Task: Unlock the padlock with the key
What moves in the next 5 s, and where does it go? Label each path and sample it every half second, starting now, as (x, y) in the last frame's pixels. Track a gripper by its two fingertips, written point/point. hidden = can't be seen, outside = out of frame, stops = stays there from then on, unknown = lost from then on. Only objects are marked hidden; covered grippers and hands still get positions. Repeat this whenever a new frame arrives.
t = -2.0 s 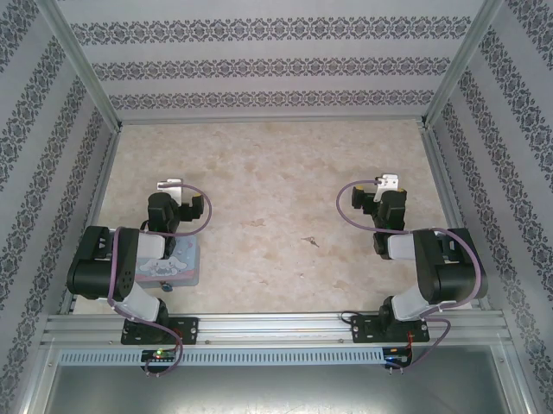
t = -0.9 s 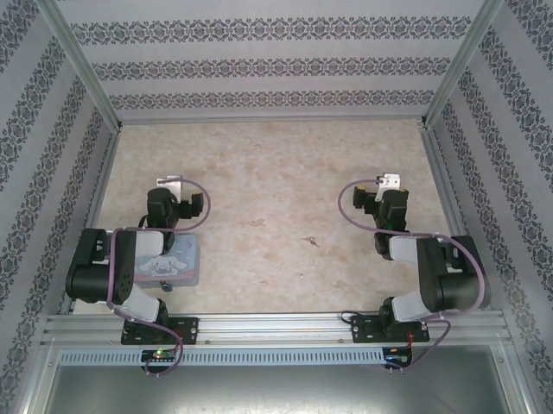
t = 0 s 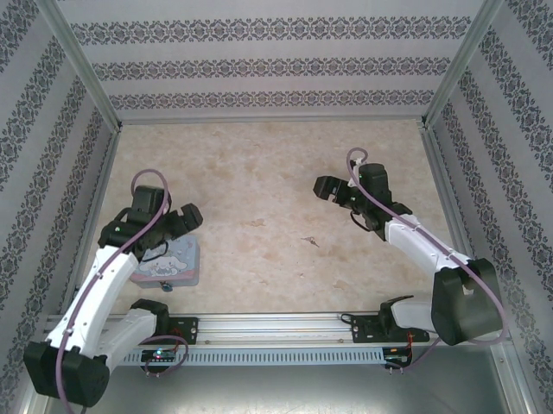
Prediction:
blue cartoon tin box: (165, 260) (170, 257) (214, 230) (258, 204) (267, 198) (269, 199) (274, 200) (275, 202) stops
small blue padlock: (166, 286) (169, 285) (215, 256) (260, 227) (270, 220) (272, 222) (276, 224) stops
robot's left gripper: (167, 232)/(196, 218) (183, 253)/(212, 241) (228, 217)/(256, 209) (252, 189)/(281, 183) (220, 202)/(246, 193) (238, 198)/(262, 188) (248, 200)/(273, 192) (239, 200)/(265, 191) (221, 209)/(247, 199) (221, 217)/(245, 205) (222, 217)/(246, 205)
robot's right gripper: (318, 183)/(341, 191) (316, 183)/(338, 193) (319, 191)/(343, 202) (318, 198)/(341, 208) (303, 185)/(318, 193) (290, 190)/(301, 197) (294, 201)/(304, 206) (301, 199)/(317, 207) (300, 227)/(316, 232) (291, 237)/(306, 239) (292, 242)/(308, 241)

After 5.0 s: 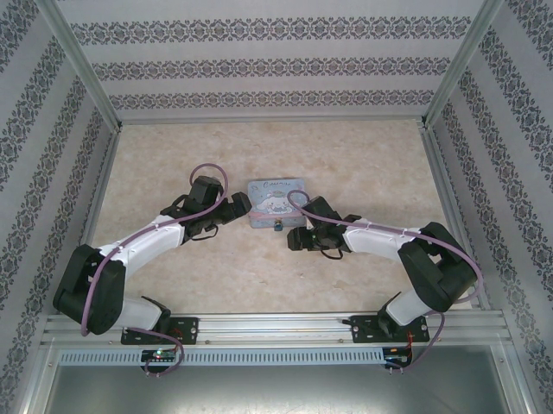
small silver keys on ring: hidden hidden hidden hidden hidden hidden hidden (287, 205) (287, 199) (289, 194) (291, 188)
robot's left gripper: (222, 217)/(246, 205) (223, 217)/(248, 205) (225, 215)/(249, 204) (228, 214)/(251, 202) (231, 213)/(253, 201) (250, 213)/(268, 200) (272, 206)/(278, 199) (282, 198)/(285, 193) (284, 195)/(286, 192) (285, 192)/(285, 192) (287, 185)/(287, 185)
robot's right gripper: (292, 242)/(309, 242) (296, 247)/(311, 243) (300, 247)/(311, 243) (302, 241)/(302, 241) (303, 242)/(304, 241) (301, 235)/(301, 235) (294, 214)/(294, 214) (289, 201)/(289, 201) (289, 198)/(289, 198) (287, 199)/(293, 201) (302, 184)/(309, 188)

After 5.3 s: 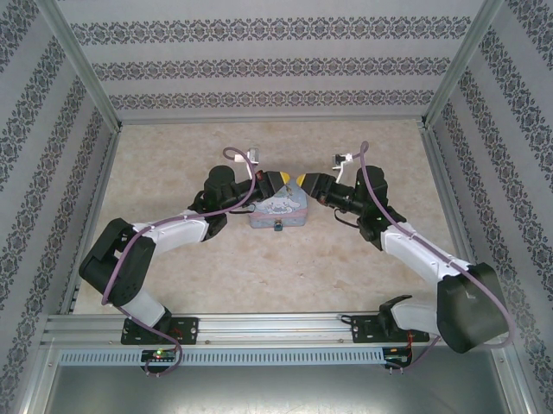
small silver keys on ring: (292, 185) (287, 186) hidden hidden hidden hidden hidden hidden hidden (275, 199) (276, 183)
robot's left gripper: (289, 177)/(289, 177) (288, 169)/(288, 169) (288, 170)/(288, 170) (271, 177)/(280, 166) (272, 193)/(280, 181) (273, 197)/(279, 186) (274, 199)/(279, 192) (276, 198)/(278, 195) (277, 199)/(277, 199) (276, 190)/(276, 190) (276, 171)/(276, 171)
robot's right gripper: (298, 180)/(302, 183) (289, 182)/(293, 185) (287, 184)/(287, 185) (295, 196)/(295, 196) (290, 206)/(291, 206) (284, 203)/(284, 203) (279, 205)/(280, 204) (279, 205)/(279, 205) (273, 207)/(292, 197) (299, 179)/(325, 182) (296, 170)/(309, 183)

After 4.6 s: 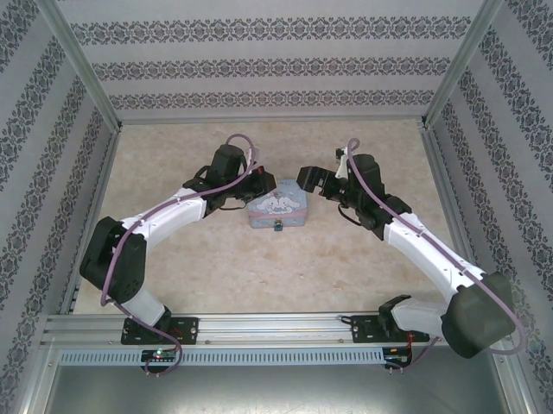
small silver keys on ring: (276, 195) (276, 181) (276, 173) (276, 170) (276, 172) (276, 173) (275, 173) (274, 175) (272, 175) (271, 176) (271, 181)
robot's left gripper: (277, 184)/(277, 184) (274, 170)/(274, 170) (272, 161)/(272, 161) (273, 158)/(273, 158) (273, 158)/(273, 158) (273, 161)/(273, 161) (273, 160)/(273, 160) (272, 163)/(272, 163) (271, 163)/(271, 163) (270, 164)/(270, 164) (269, 169)/(269, 169)
robot's right gripper: (300, 175)/(323, 182) (296, 168)/(306, 182) (291, 166)/(293, 172) (282, 164)/(284, 169) (276, 166)/(277, 170) (276, 166)/(277, 169) (274, 169)/(275, 172) (275, 171)/(275, 172) (274, 172)/(274, 174) (272, 173)/(272, 174) (274, 178)/(274, 178)

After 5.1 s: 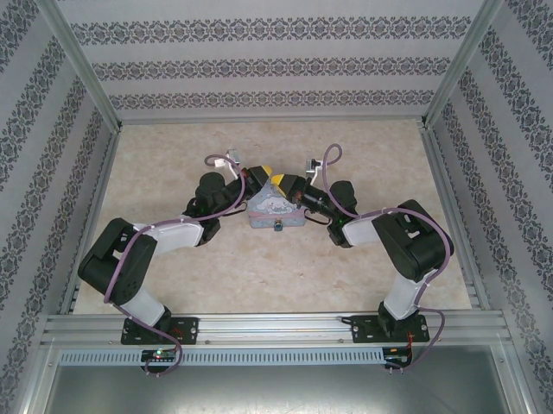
blue cartoon tin box: (277, 204) (277, 204) (277, 204) (277, 203) (277, 202) (277, 200) (282, 194) stops
small silver keys on ring: (271, 182) (282, 185) (291, 190) stops
robot's left gripper: (269, 169)/(269, 169) (250, 168)/(259, 159) (257, 213)/(276, 212) (268, 232)/(283, 234) (268, 229)/(283, 233) (268, 226)/(282, 231) (277, 219)/(291, 224) (281, 219)/(295, 222) (282, 216)/(293, 216) (283, 217)/(289, 216) (283, 215)/(285, 215)
robot's right gripper: (274, 178)/(274, 178) (284, 180)/(284, 180) (293, 186)/(293, 186) stops

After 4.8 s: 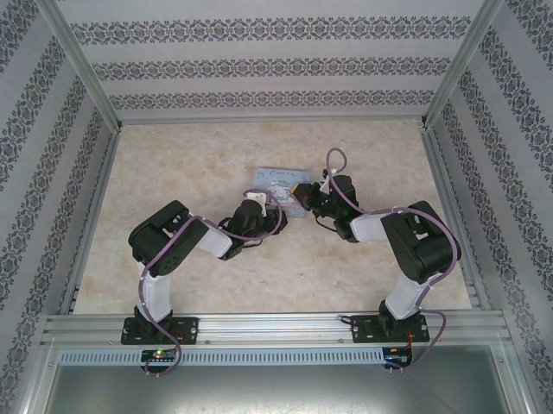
small silver keys on ring: (289, 192) (300, 194) (302, 233) (296, 229) (298, 224) (296, 221) (293, 216) (291, 215) (290, 214) stops
robot's right gripper: (292, 190)/(292, 190) (302, 190)/(302, 190) (303, 229)/(303, 229) (298, 227)/(298, 227) (301, 221)/(301, 222) (298, 217)/(298, 217) (295, 215)/(295, 215) (295, 215)/(296, 215) (294, 212)/(294, 212) stops

